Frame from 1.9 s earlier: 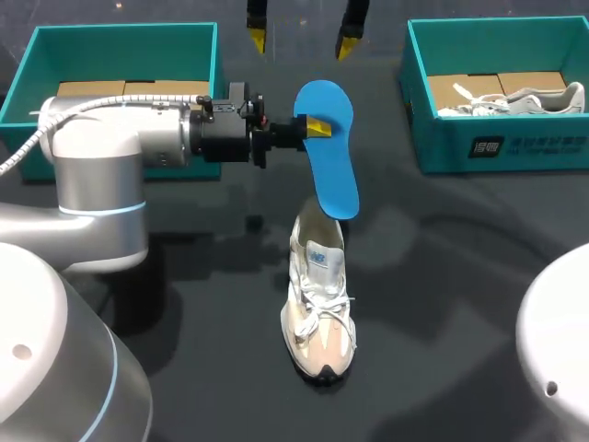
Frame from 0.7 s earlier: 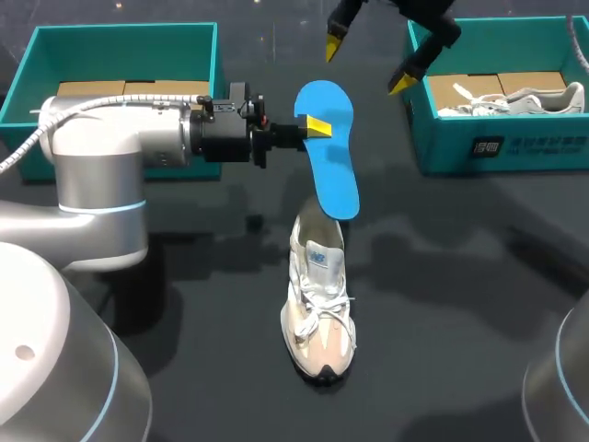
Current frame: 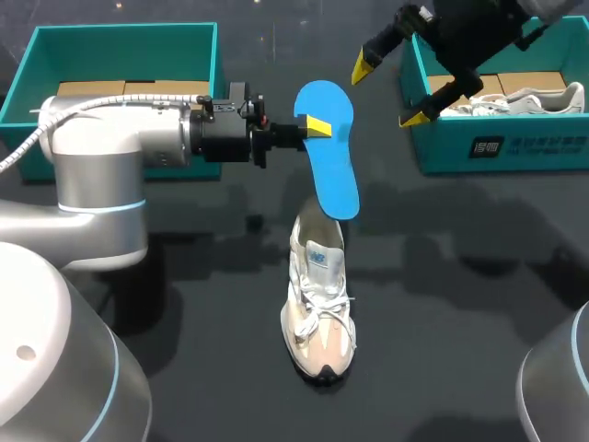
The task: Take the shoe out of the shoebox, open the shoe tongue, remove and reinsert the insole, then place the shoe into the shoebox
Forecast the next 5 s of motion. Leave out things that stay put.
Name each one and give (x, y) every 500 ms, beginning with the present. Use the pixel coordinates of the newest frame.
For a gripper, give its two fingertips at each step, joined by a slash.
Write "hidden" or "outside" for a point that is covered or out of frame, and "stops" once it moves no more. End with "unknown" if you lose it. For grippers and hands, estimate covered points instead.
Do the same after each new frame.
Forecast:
blue and black insole: (329, 146) (329, 146) (329, 146) (329, 146) (326, 128) (324, 111) (321, 94) (321, 86) (320, 78) (321, 78) (324, 87)
robot's left gripper: (330, 134)/(330, 131) (330, 134)/(330, 131) (330, 134)/(330, 131) (330, 134)/(330, 131) (330, 134)/(330, 131) (329, 120)/(330, 119) (325, 103)/(326, 103) (324, 98)/(325, 99) (322, 97)/(323, 99) (320, 94)/(320, 97) (316, 105)/(316, 108)
robot's right gripper: (352, 83)/(395, 121) (360, 97)/(390, 139) (365, 106)/(383, 152) (367, 111)/(378, 158) (364, 119)/(371, 166) stops

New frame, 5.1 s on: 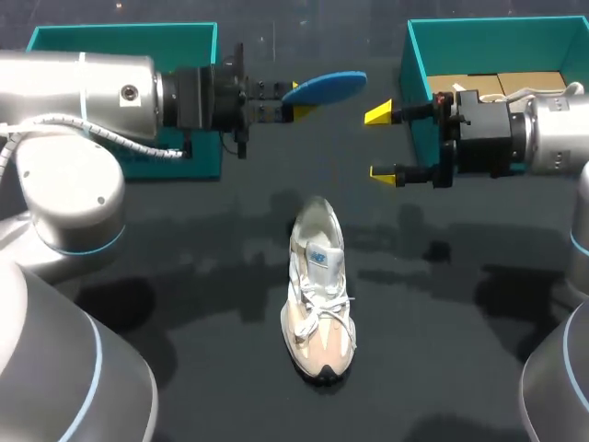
blue and black insole: (325, 89) (325, 93) (317, 106) (309, 119) (313, 121) (318, 123) (319, 124) (319, 125) (321, 125) (328, 125) (336, 125)
robot's left gripper: (316, 103)/(316, 106) (315, 99)/(315, 103) (312, 106)/(311, 109) (306, 113)/(306, 116) (309, 119)/(308, 122) (315, 118)/(314, 120) (319, 119)/(318, 122) (319, 119)/(318, 122) (318, 119)/(317, 122) (320, 119)/(320, 122) (310, 107)/(305, 134)
robot's right gripper: (364, 122)/(369, 169) (364, 122)/(369, 169) (364, 122)/(369, 169) (362, 123)/(368, 170) (346, 123)/(354, 165) (327, 131)/(332, 155) (323, 134)/(327, 152) (318, 134)/(322, 151) (314, 137)/(316, 148) (312, 141)/(312, 143) (323, 141)/(323, 143)

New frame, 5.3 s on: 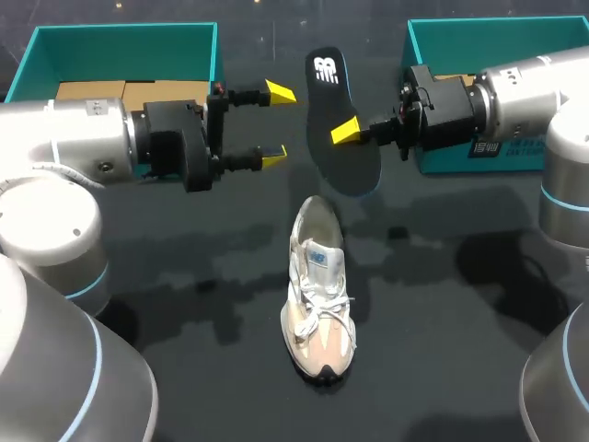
blue and black insole: (341, 125) (344, 121) (348, 116) (347, 119) (347, 124) (346, 128) (339, 130) (330, 137) (324, 140) (320, 144) (318, 145)
robot's left gripper: (291, 101)/(284, 150) (271, 95)/(260, 145) (243, 109)/(229, 165) (247, 118)/(221, 172) (248, 164)/(226, 214) (249, 178)/(233, 226) (259, 186)/(245, 232) (262, 200)/(254, 243) (274, 204)/(267, 247) (279, 213)/(273, 255) (283, 213)/(277, 255)
robot's right gripper: (332, 140)/(332, 142) (332, 136)/(333, 138) (340, 132)/(340, 133) (341, 129)/(341, 131) (339, 144)/(339, 145) (338, 148)/(338, 149) (329, 152)/(329, 152) (323, 162)/(323, 163) (319, 162)/(319, 162) (313, 169)/(313, 168) (311, 170)/(311, 170)

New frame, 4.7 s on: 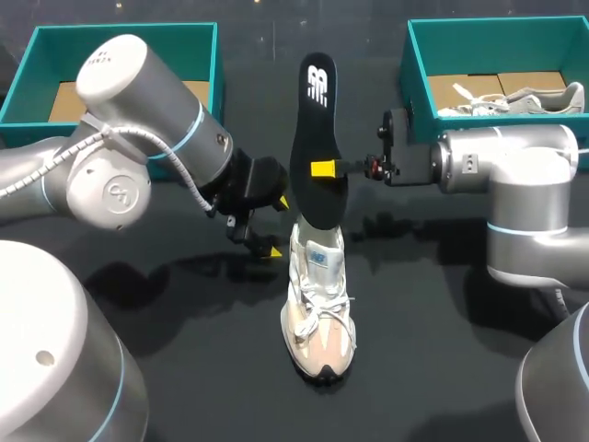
blue and black insole: (318, 146) (318, 144) (318, 146) (318, 149) (320, 158) (322, 167) (324, 176) (325, 184) (326, 190) (323, 192) (321, 204)
robot's right gripper: (311, 170)/(311, 170) (311, 169)/(311, 169) (311, 170)/(311, 169) (309, 172)/(309, 172) (311, 182)/(311, 181) (314, 189)/(314, 188) (313, 198)/(313, 197) (314, 207)/(314, 206) (316, 214)/(316, 213) (313, 218)/(313, 217) (313, 229)/(314, 228)

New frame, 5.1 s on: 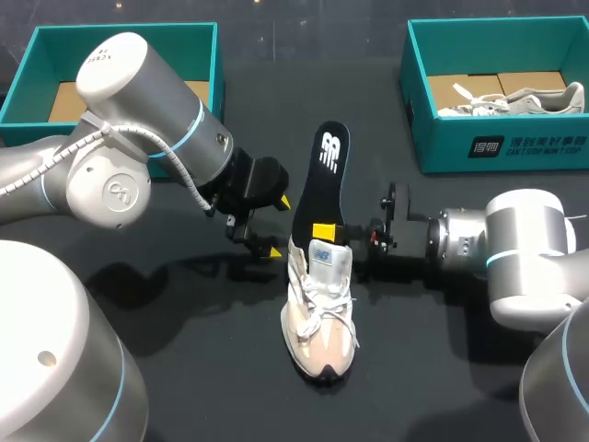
blue and black insole: (320, 206) (318, 215) (318, 212) (317, 209) (317, 210) (317, 210) (317, 212) (319, 229) (319, 241) stops
robot's right gripper: (313, 232)/(313, 232) (309, 240)/(310, 240) (308, 239)/(309, 237) (308, 236)/(308, 233) (308, 233)/(308, 229) (305, 220)/(305, 216) (306, 205)/(306, 204) (309, 225)/(309, 225) (308, 240)/(309, 240) (304, 227)/(304, 223) (303, 213)/(303, 212)

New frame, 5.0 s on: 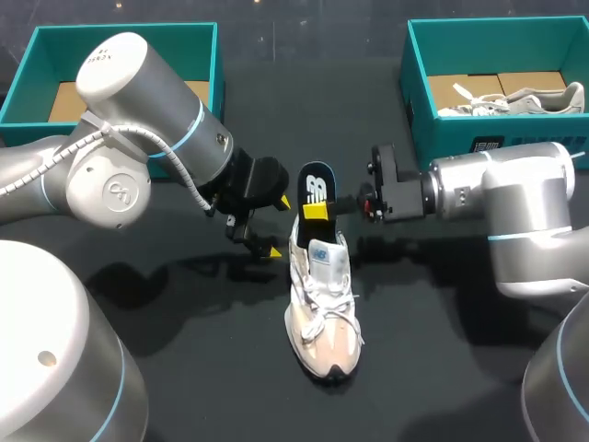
blue and black insole: (319, 242) (320, 264) (321, 266) (321, 267) (321, 280) (322, 279) (324, 278) (324, 280) (324, 282) stops
robot's left gripper: (284, 213)/(277, 255) (284, 213)/(277, 255) (284, 213)/(277, 255) (284, 213)/(277, 255) (284, 213)/(277, 255) (284, 213)/(277, 255) (284, 213)/(277, 255) (284, 213)/(277, 255) (283, 204)/(274, 247) (267, 186)/(252, 231) (236, 169)/(215, 214)
robot's right gripper: (303, 213)/(303, 212) (304, 236)/(304, 236) (300, 230)/(300, 227) (307, 211)/(307, 211) (303, 231)/(303, 230) (302, 221)/(302, 219) (307, 218)/(307, 218) (299, 233)/(299, 231) (303, 225)/(306, 221) (322, 220)/(326, 218) (346, 218)/(352, 218)

